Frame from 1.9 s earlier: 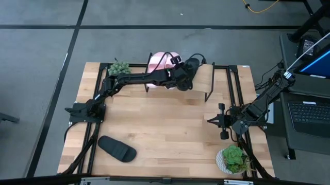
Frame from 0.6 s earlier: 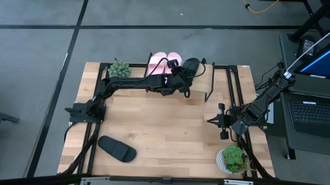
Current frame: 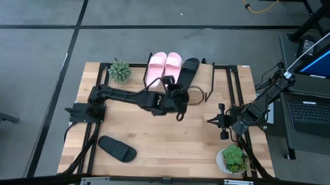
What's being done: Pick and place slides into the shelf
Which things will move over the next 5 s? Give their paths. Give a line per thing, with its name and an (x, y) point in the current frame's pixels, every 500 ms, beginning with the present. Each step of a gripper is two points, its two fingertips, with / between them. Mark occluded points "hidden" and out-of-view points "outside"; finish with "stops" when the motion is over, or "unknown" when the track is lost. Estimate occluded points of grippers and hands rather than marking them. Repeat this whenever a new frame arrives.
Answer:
robot's left gripper: (182, 82)/(183, 84) (174, 116)/(174, 116) (154, 131)/(154, 131) (143, 143)/(143, 143) (138, 150)/(138, 150) (129, 155)/(129, 155) (128, 154)/(128, 154) (119, 151)/(121, 152) (119, 150)/(122, 151) (115, 145)/(116, 146) (114, 141)/(114, 141)

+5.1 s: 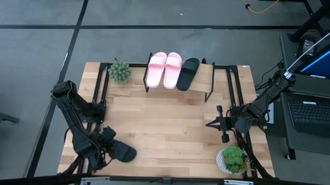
robot's left gripper: (115, 141)/(115, 141) (115, 141)/(115, 141) (114, 140)/(114, 140) (113, 139)/(117, 142) (114, 142)/(119, 147) (113, 143)/(118, 147) (110, 147)/(114, 151) (111, 143)/(114, 147) (113, 144)/(116, 148) stops

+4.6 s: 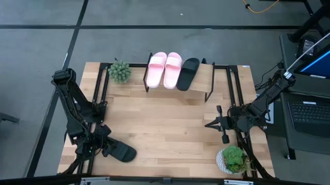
black slide sandal: (117, 149) (117, 149) (117, 149) (118, 149) (121, 150) (130, 140) (140, 118) (147, 104) (155, 96) (157, 93) (159, 89)
robot's left gripper: (114, 143)/(117, 148) (116, 143)/(119, 146) (117, 147)/(120, 150) (120, 149)/(123, 151) (124, 149)/(125, 149) (134, 139)/(134, 139) (143, 119)/(144, 119) (151, 104)/(151, 104) (159, 96)/(159, 96) (161, 90)/(161, 90) (163, 89)/(163, 89)
robot's right gripper: (205, 127)/(205, 126) (205, 127)/(205, 126) (205, 127)/(205, 126) (205, 127)/(205, 126) (205, 126)/(205, 126) (205, 126)/(205, 126) (205, 126)/(205, 126) (203, 125)/(203, 125) (198, 122)/(198, 122) (190, 118)/(191, 111) (171, 115)/(172, 108)

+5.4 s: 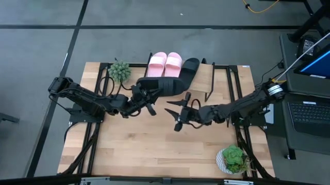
black slide sandal: (160, 86) (160, 87) (160, 88) (160, 89) (161, 90) (171, 87) (182, 86) (192, 88) (201, 88) (204, 88) (202, 92)
robot's left gripper: (163, 89)/(163, 89) (163, 89)/(163, 89) (163, 91)/(163, 91) (163, 94)/(163, 94) (163, 94)/(163, 95) (163, 97)/(163, 98) (163, 99)/(164, 101) (164, 100)/(165, 103) (164, 102)/(165, 105) (166, 105)/(166, 108) (167, 105)/(167, 108)
robot's right gripper: (165, 109)/(167, 102) (167, 108)/(169, 102) (171, 101)/(174, 95) (169, 104)/(172, 97) (170, 101)/(170, 101) (177, 98)/(177, 98) (192, 96)/(192, 96) (202, 96)/(202, 96) (212, 95)/(212, 94) stops

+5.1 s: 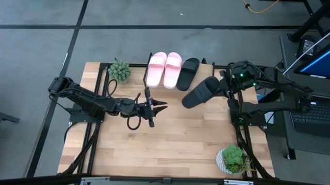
black slide sandal: (201, 92) (201, 92) (202, 90) (204, 84) (204, 78) (203, 78) (204, 76) (206, 72) (206, 71) stops
robot's left gripper: (167, 104)/(168, 106) (169, 104)/(169, 106) (172, 105)/(172, 107) (176, 103)/(176, 106) stops
robot's right gripper: (212, 95)/(212, 95) (212, 97)/(212, 96) (212, 90)/(212, 90) (212, 85)/(212, 85) (213, 76)/(213, 76) (212, 75)/(212, 75) (214, 70)/(214, 70) (215, 66)/(215, 66) (215, 64)/(215, 64) (215, 63)/(215, 63) (212, 63)/(212, 63)

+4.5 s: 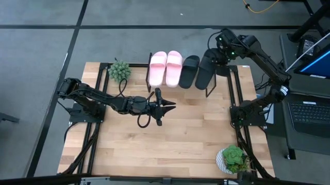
robot's right gripper: (215, 63)/(215, 63) (212, 63)/(212, 63) (211, 62)/(211, 62) (210, 62)/(210, 62) (208, 63)/(208, 62) (207, 62)/(207, 60) (207, 62)/(208, 57) (208, 62)/(209, 55) (209, 55)/(211, 49) (210, 64)/(210, 64) (208, 83)/(208, 83)

